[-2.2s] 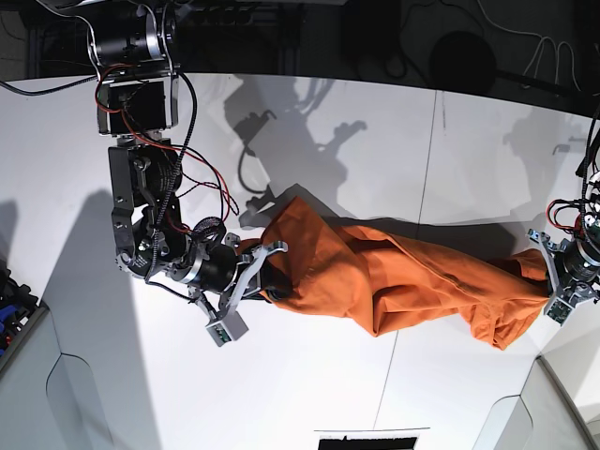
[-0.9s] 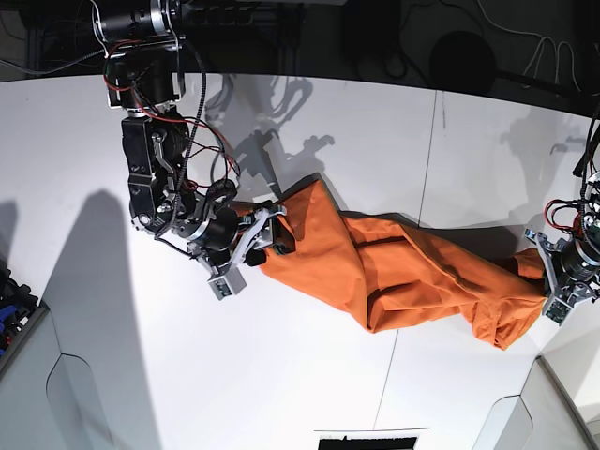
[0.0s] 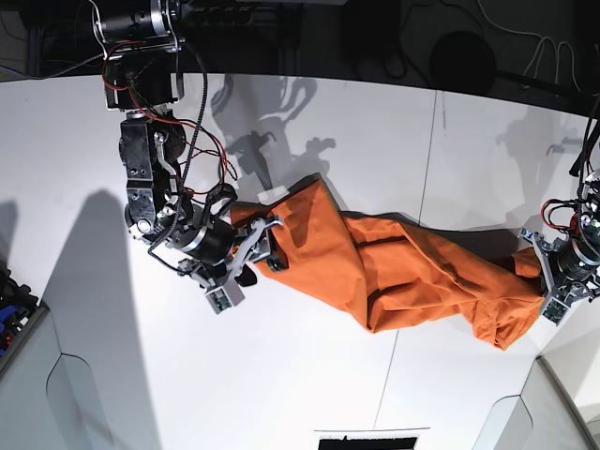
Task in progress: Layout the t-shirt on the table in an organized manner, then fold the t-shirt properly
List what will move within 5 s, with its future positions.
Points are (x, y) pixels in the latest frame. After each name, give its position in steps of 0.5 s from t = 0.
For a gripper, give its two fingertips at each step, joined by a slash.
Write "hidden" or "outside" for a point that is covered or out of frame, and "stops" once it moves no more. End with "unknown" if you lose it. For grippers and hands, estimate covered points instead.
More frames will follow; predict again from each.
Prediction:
robot's left gripper: (534, 297)/(532, 296) (534, 298)/(532, 296) (534, 298)/(532, 296) (534, 298)/(532, 296) (527, 298)/(525, 297) (520, 297)/(518, 296) (521, 297)/(519, 296) (556, 274)/(554, 273) (547, 285)/(540, 281) (595, 318)/(572, 314) (509, 291)/(487, 279)
robot's right gripper: (282, 279)/(253, 290) (275, 263)/(248, 273) (268, 258)/(259, 261) (260, 276)/(259, 276) (260, 252)/(232, 258) (252, 254)/(240, 257) (246, 254)/(245, 254) (192, 340)/(192, 340) (152, 341)/(148, 341) (191, 311)/(168, 314) (202, 285)/(180, 284)

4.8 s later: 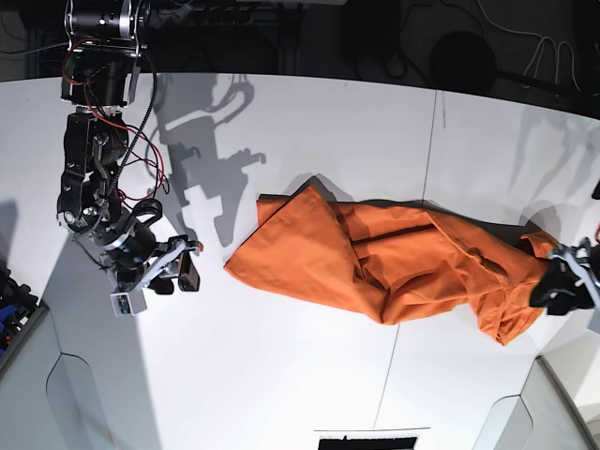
orange t-shirt: (387, 262) (387, 262) (387, 262) (389, 262) (403, 253) (411, 249) (417, 248) (423, 247) (430, 246) (412, 239) (410, 237)
robot's left gripper: (543, 315)/(523, 305) (533, 310)/(509, 296) (534, 286)/(512, 272) (519, 280)/(518, 280) (545, 231)/(544, 230) (574, 267)/(556, 254) (434, 223)/(419, 202) (410, 213)/(393, 196) (437, 207)/(420, 190) (462, 197)/(446, 180) (435, 205)/(421, 185)
robot's right gripper: (192, 298)/(170, 299) (204, 284)/(183, 283) (204, 282)/(183, 282) (204, 282)/(183, 282) (201, 284)/(180, 283) (213, 298)/(193, 300) (271, 274)/(249, 282) (282, 256)/(261, 265) (266, 265)/(244, 273) (204, 278)/(182, 281) (207, 303)/(201, 305)

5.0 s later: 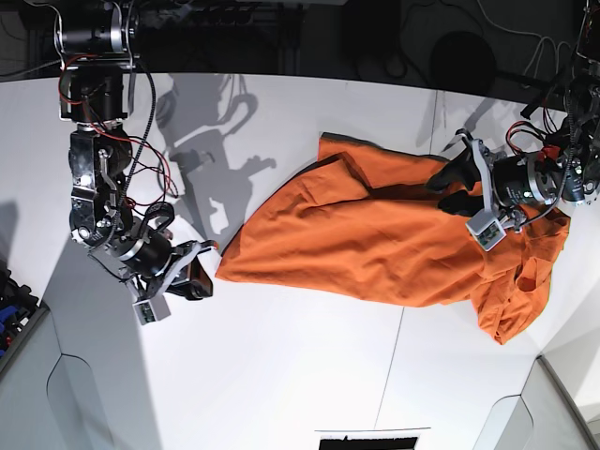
orange t-shirt: (410, 237) (409, 236) (403, 233) (391, 234) (386, 234) (386, 234) (386, 234) (371, 225) (356, 215) (341, 205) (342, 205)
robot's left gripper: (435, 205)/(421, 185) (382, 189)/(367, 168) (366, 149)/(351, 130) (355, 166)/(340, 143) (360, 199)/(343, 179) (338, 196)/(321, 177) (341, 179)/(324, 161) (353, 145)/(337, 126) (340, 117)/(327, 96) (396, 216)/(378, 195) (465, 302)/(446, 294)
robot's right gripper: (207, 303)/(201, 305) (283, 264)/(283, 264) (255, 274)/(254, 274) (256, 271)/(256, 271) (256, 268)/(256, 268) (254, 279)/(254, 279) (253, 280)/(252, 280) (206, 280)/(206, 280) (172, 317)/(171, 317) (224, 291)/(224, 292) (236, 261)/(236, 261)

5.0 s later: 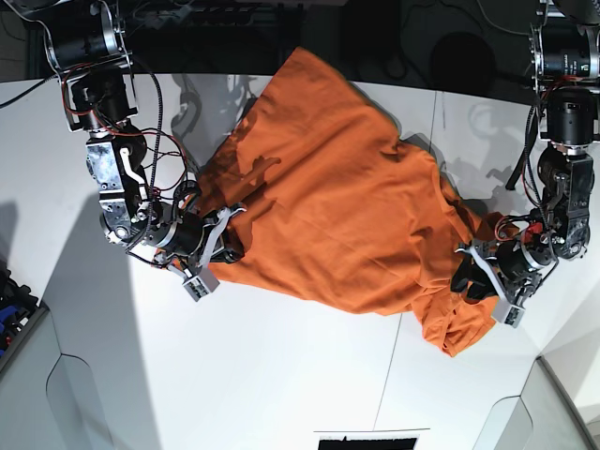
orange t-shirt: (342, 205) (346, 206) (346, 206) (346, 206) (346, 206) (348, 206) (352, 205) (352, 205) (353, 205) (357, 199) (365, 185)
robot's left gripper: (465, 302)/(446, 294) (523, 274)/(505, 268) (515, 270)/(497, 266) (531, 280)/(510, 274) (516, 257)/(515, 257) (545, 279)/(545, 279) (562, 234)/(561, 234) (589, 263)/(582, 266) (564, 284)/(551, 283) (521, 266)/(505, 261) (520, 234)/(518, 233)
robot's right gripper: (236, 261)/(236, 261) (235, 262)/(235, 262) (235, 262)/(235, 262) (235, 262)/(235, 262) (235, 262)/(235, 262) (234, 261)/(234, 261) (234, 261)/(234, 261) (234, 298)/(234, 298) (237, 266)/(236, 266) (246, 230)/(245, 231) (207, 215)/(207, 216)

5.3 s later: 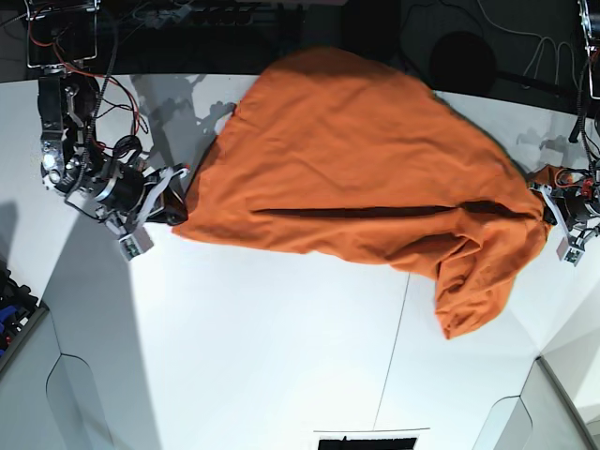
robot's left gripper: (540, 225)/(539, 225) (508, 283)/(507, 282) (511, 265)/(510, 264) (544, 236)/(543, 235) (545, 205)/(542, 204) (559, 302)/(542, 297) (514, 300)/(492, 291) (462, 267)/(444, 250) (430, 259)/(413, 239) (432, 266)/(430, 264) (474, 303)/(472, 301)
robot's right gripper: (183, 230)/(182, 231) (202, 249)/(202, 249) (283, 280)/(283, 280) (264, 229)/(263, 229) (245, 216)/(245, 217) (267, 238)/(250, 249) (267, 231)/(250, 241) stops

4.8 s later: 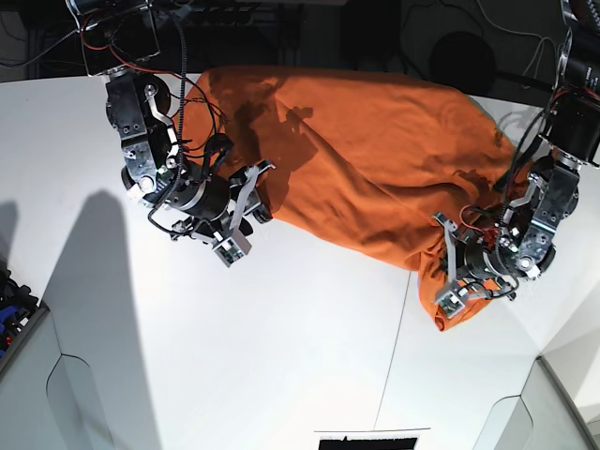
orange t-shirt: (367, 171) (372, 173) (372, 175) (371, 176) (391, 179) (411, 182) (411, 182) (354, 179) (333, 178) (312, 177) (302, 178)
robot's left gripper: (437, 270)/(436, 268) (532, 324)/(530, 323) (475, 320)/(473, 318) (396, 323)/(395, 321) (503, 308)/(486, 302) (498, 322)/(480, 313) (446, 257)/(429, 248) (348, 241)/(331, 230) (280, 212)/(264, 195) (297, 237)/(281, 219) (358, 272)/(341, 255)
robot's right gripper: (267, 231)/(250, 241) (261, 238)/(261, 238) (272, 243)/(272, 243) (235, 246)/(235, 246) (239, 257)/(216, 263) (257, 312)/(232, 315) (316, 316)/(306, 319) (269, 299)/(268, 299) (232, 304)/(231, 304) (209, 263)/(208, 263) (190, 260)/(189, 260)

